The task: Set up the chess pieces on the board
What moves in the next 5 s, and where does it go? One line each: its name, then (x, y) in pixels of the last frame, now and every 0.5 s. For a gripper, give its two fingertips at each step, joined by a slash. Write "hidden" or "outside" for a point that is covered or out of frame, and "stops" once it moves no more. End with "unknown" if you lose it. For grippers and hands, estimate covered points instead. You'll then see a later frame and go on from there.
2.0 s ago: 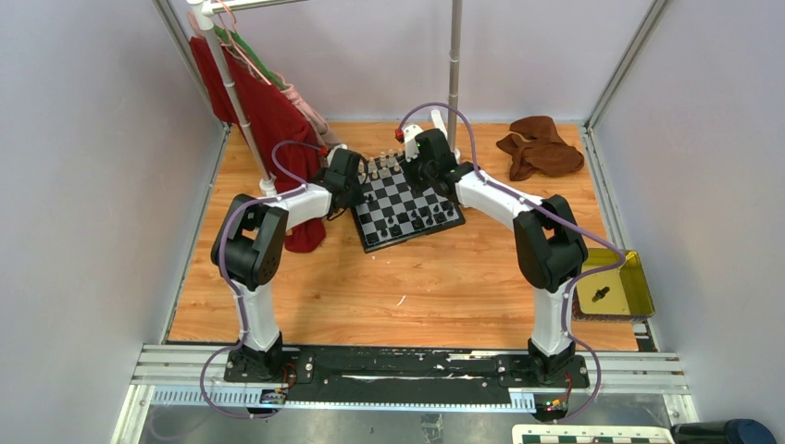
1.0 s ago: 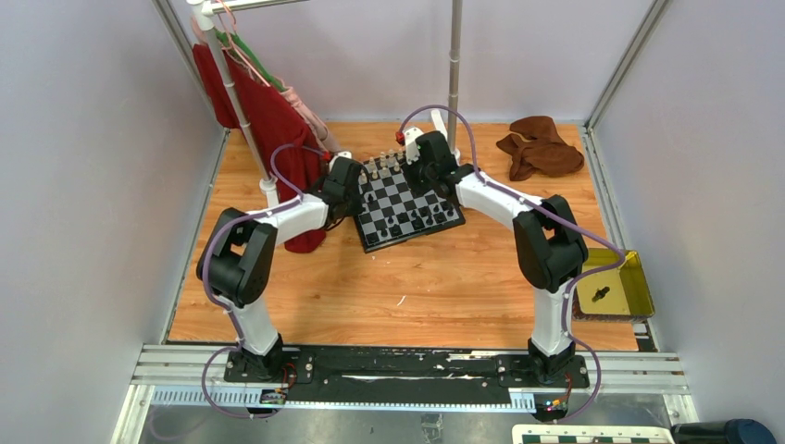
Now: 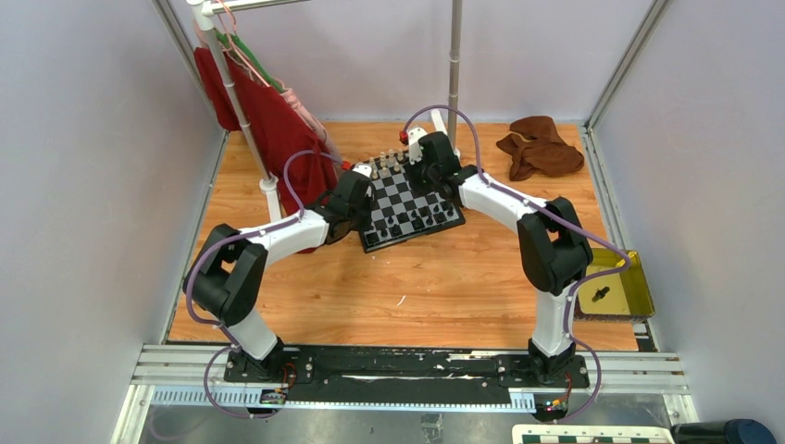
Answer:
robot's left gripper: (366, 220)/(370, 220) (368, 223)/(372, 224) (366, 224)/(370, 225) (364, 225)/(371, 226) (363, 224)/(374, 225) (349, 205)/(370, 205) (330, 218)/(358, 217) (326, 224)/(354, 224) stops
robot's right gripper: (410, 186)/(415, 183) (411, 185)/(416, 183) (412, 184)/(416, 182) (414, 185)/(419, 182) (414, 184)/(419, 182) (402, 178)/(407, 175) (372, 190)/(377, 187) (364, 198)/(369, 194) stops

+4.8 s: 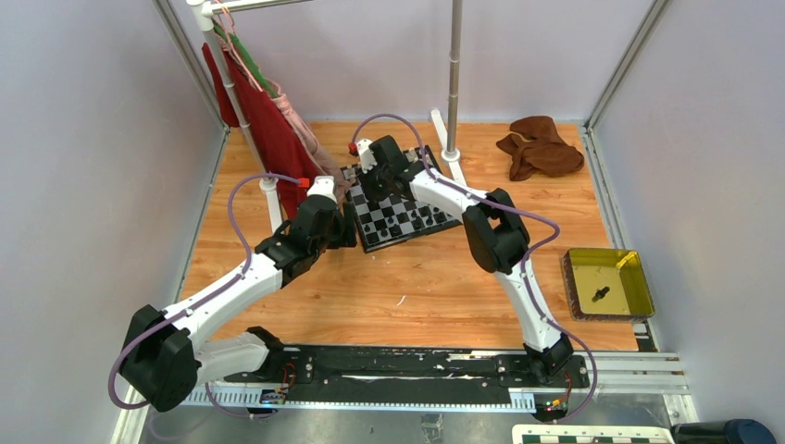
black pawn: (373, 200) (373, 200) hidden hidden hidden (380, 224) stops
robot's right gripper: (365, 198)/(368, 196) (367, 198)/(367, 197) (370, 199)/(371, 199) (375, 211)/(375, 210) (375, 221)/(376, 220) (375, 221)/(375, 221) (374, 222)/(375, 221) (375, 222)/(375, 221) (375, 222)/(376, 222) (374, 223)/(376, 221) (370, 213)/(373, 210)

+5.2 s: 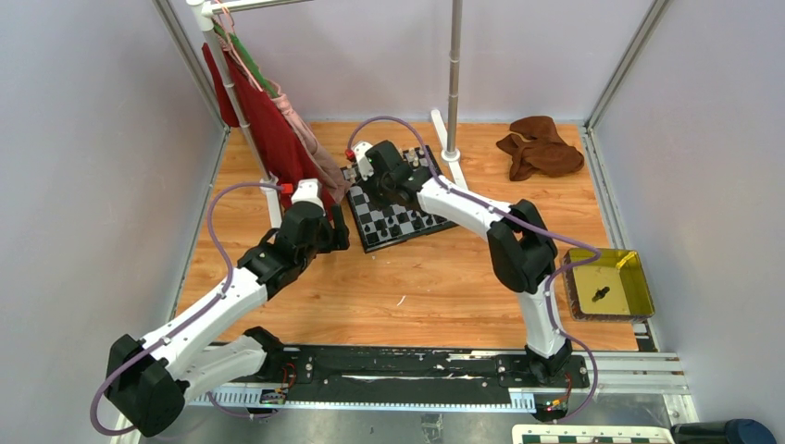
yellow metal tin: (610, 283) (610, 283) (610, 283) (610, 283) (610, 283) (610, 283) (610, 283) (600, 285) (589, 286) (575, 279) (551, 244)
tall black chess piece: (601, 293) hidden hidden hidden hidden hidden hidden hidden hidden (573, 287) (549, 250)
robot's left gripper: (319, 231)/(347, 229) (325, 227)/(354, 225) (367, 218)/(396, 222) (390, 233)/(418, 240) (391, 240)/(418, 247) (392, 238)/(419, 245) (392, 236)/(419, 243) (392, 235)/(419, 241) (393, 233)/(420, 238) (389, 230)/(416, 234) (380, 227)/(407, 230)
robot's right gripper: (370, 202)/(374, 200) (428, 194)/(435, 191) (517, 221)/(537, 224) (558, 271)/(579, 284) (567, 275)/(587, 290) (562, 267)/(582, 280) (561, 264)/(580, 276) (562, 265)/(574, 273) (564, 264)/(569, 268) (558, 253)/(558, 253) (528, 218)/(528, 218)

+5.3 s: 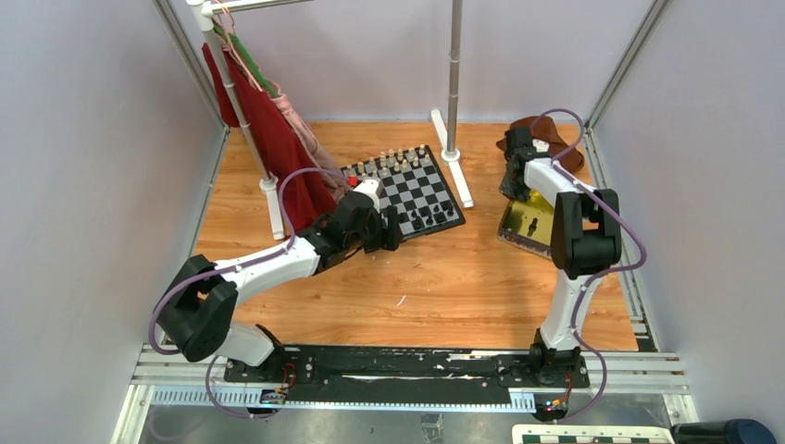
yellow metal tin: (535, 221) (514, 208) (507, 203) stops
tall black chess piece: (532, 227) (511, 214) (503, 210) (503, 210) (503, 210) (503, 210) (503, 210) (503, 210) (503, 210) (506, 202) hidden
robot's left gripper: (374, 230)/(402, 234) (368, 230)/(395, 234) (364, 232)/(392, 235) (357, 231)/(386, 235) (349, 242)/(378, 244) (348, 243)/(377, 244) (348, 244)/(377, 245) (348, 247)/(377, 249) (348, 247)/(377, 250) (348, 246)/(376, 248) (345, 242)/(375, 243)
robot's right gripper: (510, 198)/(510, 198) (483, 184)/(483, 184) (475, 182)/(491, 187) (490, 170)/(507, 173) (500, 207)/(516, 209) (498, 210)/(512, 212) (500, 204)/(511, 206) (503, 204)/(510, 205) (506, 203)/(506, 203) (507, 200)/(507, 200) (512, 186)/(512, 186)

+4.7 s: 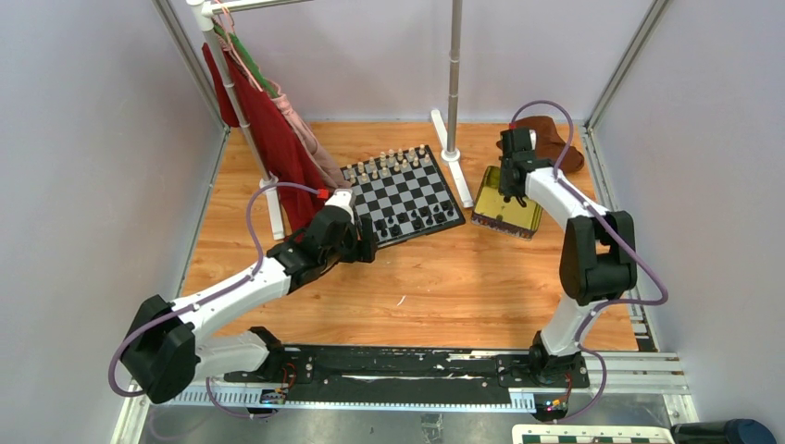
tall black chess piece: (508, 196) hidden hidden hidden hidden hidden hidden hidden (406, 226) stops
robot's left gripper: (347, 243)/(376, 245) (341, 242)/(373, 242) (335, 242)/(368, 239) (325, 244)/(359, 240) (320, 246)/(354, 241) (319, 248)/(353, 243) stops
robot's right gripper: (510, 193)/(510, 193) (498, 185)/(498, 185) (452, 181)/(452, 181) (415, 197)/(415, 197) (407, 208)/(407, 208) (404, 215)/(404, 215) (404, 218)/(404, 218) stops

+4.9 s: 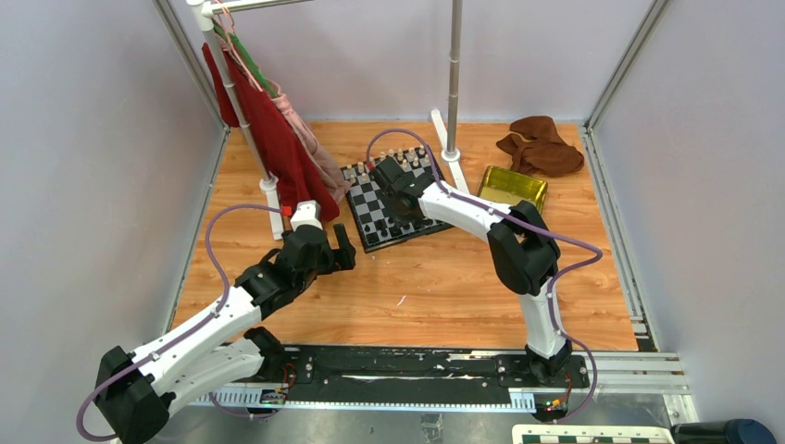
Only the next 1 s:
robot's left gripper: (319, 252)/(353, 248) (319, 245)/(354, 240) (308, 203)/(347, 199)
robot's right gripper: (401, 222)/(407, 218) (399, 212)/(408, 206) (458, 178)/(482, 170)

